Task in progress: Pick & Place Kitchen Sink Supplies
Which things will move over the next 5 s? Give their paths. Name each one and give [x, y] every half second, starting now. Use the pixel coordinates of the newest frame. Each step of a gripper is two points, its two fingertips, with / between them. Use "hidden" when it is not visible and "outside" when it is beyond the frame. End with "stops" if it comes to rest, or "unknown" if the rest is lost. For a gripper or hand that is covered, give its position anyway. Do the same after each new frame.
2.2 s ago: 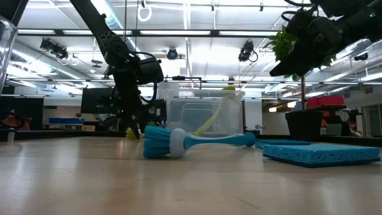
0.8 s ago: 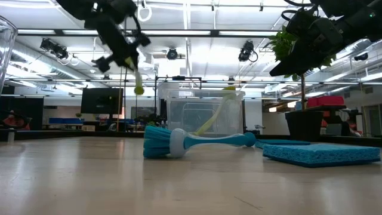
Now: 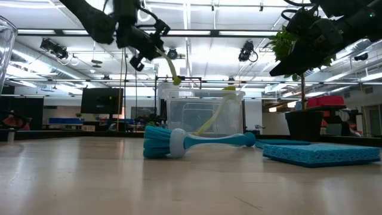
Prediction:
yellow dish brush: [169, 65] [177, 88] [183, 98] [179, 103] [178, 107] stops
robot's left gripper: [162, 53]/[164, 51] [169, 78]/[171, 75] [173, 84]/[176, 80] [175, 87]/[180, 78] [178, 81]/[184, 69] [208, 44]/[211, 32] [216, 23]/[218, 13] [200, 22]/[202, 11] [173, 14]/[175, 7] [161, 10]/[163, 3] [154, 13]/[156, 7]
robot's right gripper: [270, 74]/[270, 74] [270, 74]/[270, 74] [270, 75]/[269, 75] [270, 75]/[270, 75] [270, 75]/[269, 75] [270, 75]/[270, 75] [271, 73]/[271, 74] [273, 72]/[272, 73] [272, 61]/[264, 66] [254, 69]/[240, 74] [244, 93]/[227, 95]

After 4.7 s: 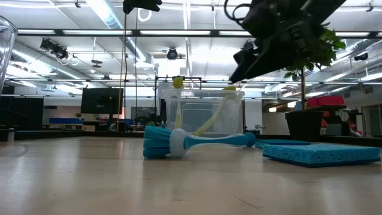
blue dish brush: [196, 142] [196, 142] [196, 142] [196, 142] [195, 142] [190, 135] [179, 112] [170, 67] [177, 55] [193, 64] [188, 79]
blue sponge: [281, 145] [281, 145] [281, 145] [281, 145] [281, 145] [285, 145] [291, 145] stops
robot's left gripper: [160, 10]/[162, 4] [151, 16]/[153, 10] [150, 17]/[152, 12] [149, 19]/[151, 14] [149, 19]/[151, 15] [148, 20]/[151, 16] [148, 20]/[151, 16] [138, 5]/[141, 0] outside [131, 12]/[133, 6] [131, 13]/[134, 8]
robot's right gripper: [246, 77]/[232, 81] [250, 108]/[231, 108] [246, 135]/[226, 131] [237, 139]/[216, 133] [233, 147]/[216, 142] [227, 145]/[221, 144] [207, 122]/[203, 121] [178, 72]/[178, 73] [173, 46]/[175, 48] [193, 62]/[195, 63] [183, 76]/[185, 77]

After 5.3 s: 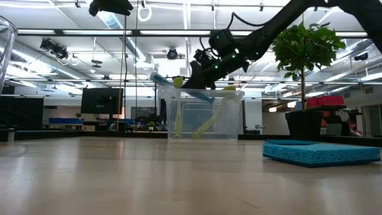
blue dish brush: [182, 88] [178, 102] [191, 110] stops
robot's right gripper: [180, 87]/[181, 88] [177, 90]/[181, 93] [178, 73]/[183, 78] [202, 47]/[201, 53] [257, 49]/[245, 60] [283, 89]/[268, 99] [274, 122]/[262, 127] [276, 138]/[266, 141] [280, 143]/[269, 144] [277, 144]/[271, 145] [274, 145]/[273, 145]

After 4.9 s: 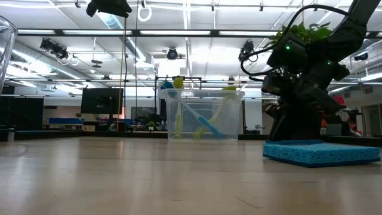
blue sponge: [294, 145] [269, 136] [223, 95] [189, 41] [181, 16] [178, 12] [175, 15] [175, 20] [169, 19] [155, 12] [141, 4]
robot's left gripper: [129, 16]/[132, 12] [129, 16]/[132, 12] [130, 15]/[133, 10] [131, 13]/[134, 8] [136, 5]/outside [153, 8]/outside [167, 25]/[172, 2] [170, 24]/[173, 12] [171, 20]/[171, 18] [171, 19]/[171, 18] [163, 7]/[163, 5]
robot's right gripper: [275, 145]/[272, 145] [262, 135]/[262, 135] [216, 81]/[216, 81] [193, 23]/[193, 23] [193, 6]/[193, 6] [189, 3]/[189, 3] [188, 7]/[188, 7] [187, 9]/[187, 9] [186, 10]/[186, 10] [185, 3]/[186, 6] outside

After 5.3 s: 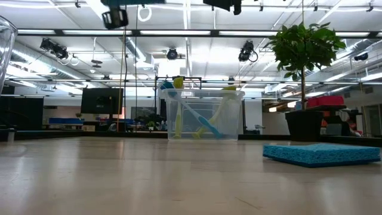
robot's left gripper: outside outside outside outside outside outside [122, 11]/outside [157, 16]/[157, 7] [156, 21]/[157, 13] stops
robot's right gripper: outside outside/[203, 2] outside/[203, 2] outside/[203, 2] outside/[203, 2] outside/[203, 5] [206, 5]/[203, 17] [241, 22]/[228, 34] [252, 35]/[232, 49] [274, 47]/[248, 63] [300, 120]/[267, 128]

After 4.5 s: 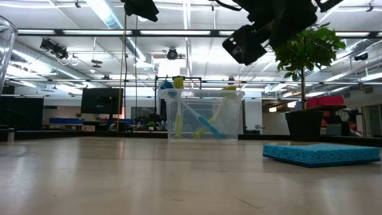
blue sponge: [321, 155] [321, 155] [322, 155] [319, 153] [308, 131] [257, 81] [206, 32] [202, 25] [205, 10] stops
robot's left gripper: [157, 21]/[158, 14] [158, 20]/[159, 13] [157, 21]/[159, 14] [158, 21]/[160, 14] [157, 21]/[160, 15] [166, 12]/[169, 5] [171, 6]/outside [176, 6]/outside [181, 12]/outside [196, 18]/[207, 3] [196, 18]/[206, 6]
robot's right gripper: [274, 47]/[248, 63] [300, 120]/[267, 128] [299, 155]/[267, 157] [292, 160]/[279, 160] [268, 136]/[268, 136] [219, 60]/[219, 60] [199, 27]/[199, 27] [200, 19]/[200, 19] [207, 3]/[207, 3] stops

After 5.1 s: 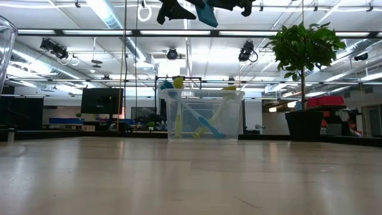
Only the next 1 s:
robot's left gripper: [196, 17]/[205, 6] [200, 13]/[203, 9] [201, 11]/[202, 11]

